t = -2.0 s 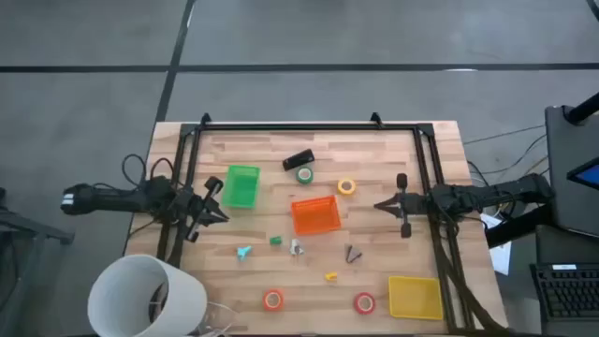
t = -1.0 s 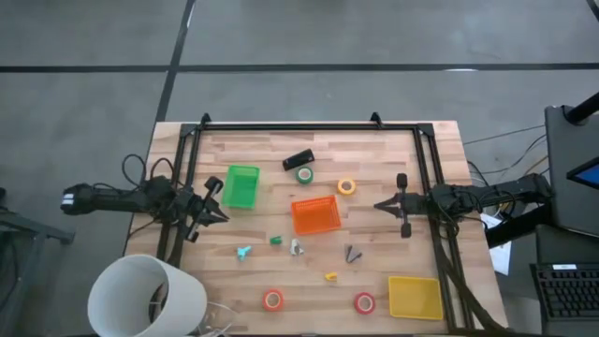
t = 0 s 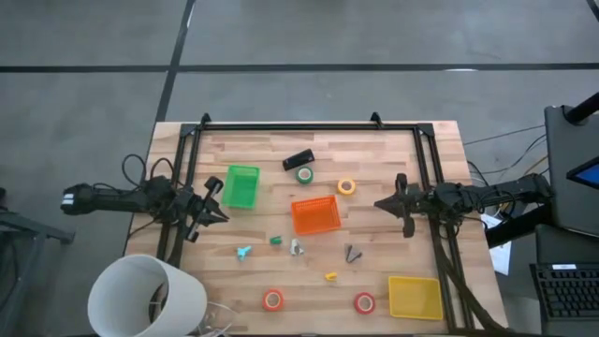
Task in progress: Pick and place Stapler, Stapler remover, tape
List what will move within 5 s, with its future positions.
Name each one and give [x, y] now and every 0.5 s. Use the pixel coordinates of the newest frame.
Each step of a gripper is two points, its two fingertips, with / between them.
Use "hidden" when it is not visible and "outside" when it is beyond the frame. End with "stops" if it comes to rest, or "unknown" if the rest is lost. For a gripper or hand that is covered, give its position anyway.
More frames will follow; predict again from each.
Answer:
red tape roll: [364, 302] [364, 302] [364, 302] [364, 302] [364, 302] hidden hidden hidden hidden [378, 297] [410, 301]
robot's right gripper: [374, 204]/[374, 204] [379, 226]/[379, 226] [361, 263]/[360, 260] [361, 282]/[360, 271] [363, 294]/[362, 281] [364, 300]/[364, 287] [361, 299]/[364, 289] [360, 293]/[360, 290] [360, 289]/[360, 286] [381, 294]/[382, 292] [411, 302]/[413, 300]

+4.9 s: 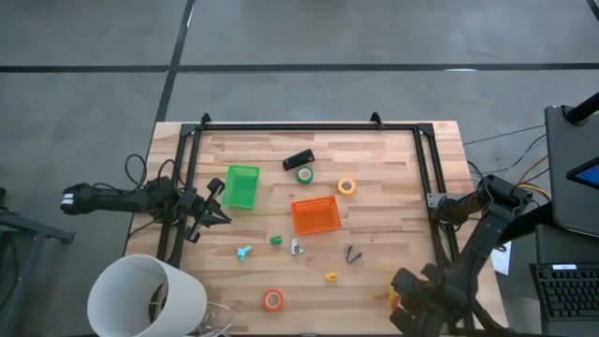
red tape roll: [407, 301] [420, 301] [422, 296] [420, 295] [420, 295] [420, 295] hidden hidden [420, 295] stops
robot's right gripper: [406, 301]/[408, 298] [426, 298]/[428, 296] [426, 291]/[428, 289] [424, 292]/[426, 290] [425, 294]/[429, 290] [427, 299]/[434, 293] [416, 292]/[422, 287] [391, 275]/[395, 271] [367, 229]/[371, 225] [356, 191]/[362, 186] [350, 179]/[358, 175]

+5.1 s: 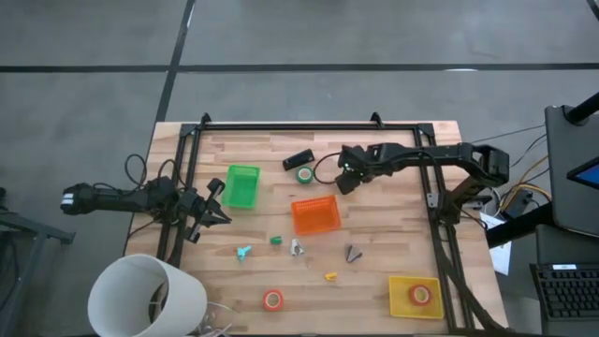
yellow tape roll: hidden hidden hidden hidden hidden hidden [378, 248] [392, 265] [407, 282] [421, 300] [423, 299]
robot's right gripper: [350, 179]/[358, 175] [349, 184]/[356, 180] [346, 187]/[353, 184] [347, 187]/[350, 185] [357, 187]/[359, 186] [366, 205]/[368, 204] [379, 245]/[381, 244] [396, 268]/[398, 267] [409, 291]/[411, 289] [423, 300]/[425, 297] [425, 301]/[427, 299]

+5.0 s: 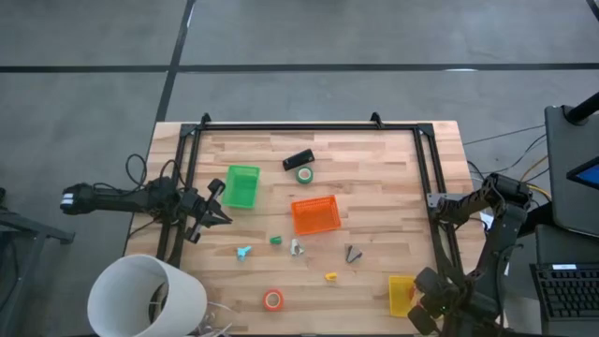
robot's right gripper: [425, 301]/[427, 299] [426, 303]/[428, 301] [427, 304]/[429, 301] [429, 296]/[431, 294] [428, 292]/[431, 290] [428, 291]/[431, 288] [428, 296]/[437, 289] [426, 296]/[434, 290] [419, 293]/[426, 287] [401, 285]/[406, 280] [387, 271]/[389, 268]

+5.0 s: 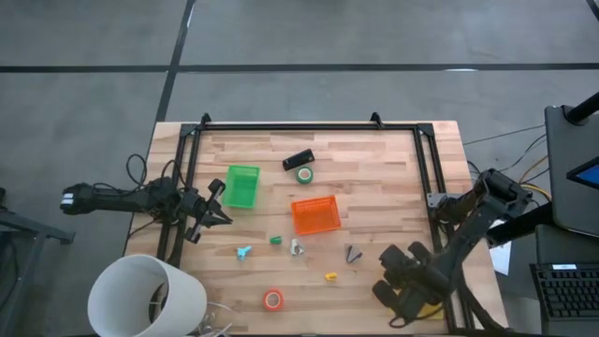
robot's right gripper: [387, 271]/[389, 268] [371, 261]/[371, 261] [359, 250]/[359, 250] [349, 244]/[349, 244] [346, 243]/[347, 243] [339, 229]/[339, 229] [329, 214]/[329, 214] [327, 211]/[327, 211] [317, 186]/[317, 186] [304, 176]/[310, 172] [307, 176]/[315, 170]

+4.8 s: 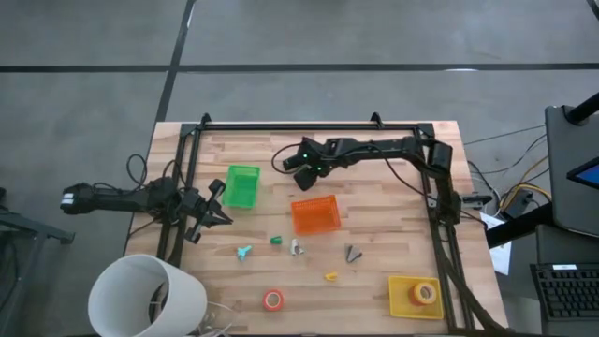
green tape roll: hidden hidden hidden hidden hidden [358, 264] [380, 285] [400, 296] [402, 292] stops
robot's right gripper: [306, 177]/[314, 172] [308, 172]/[316, 168] [310, 173]/[313, 171] [314, 174]/[316, 173] [325, 192]/[327, 190] [351, 239]/[353, 237] [384, 286]/[386, 284] [406, 293]/[408, 292] [405, 291]/[407, 289] stops

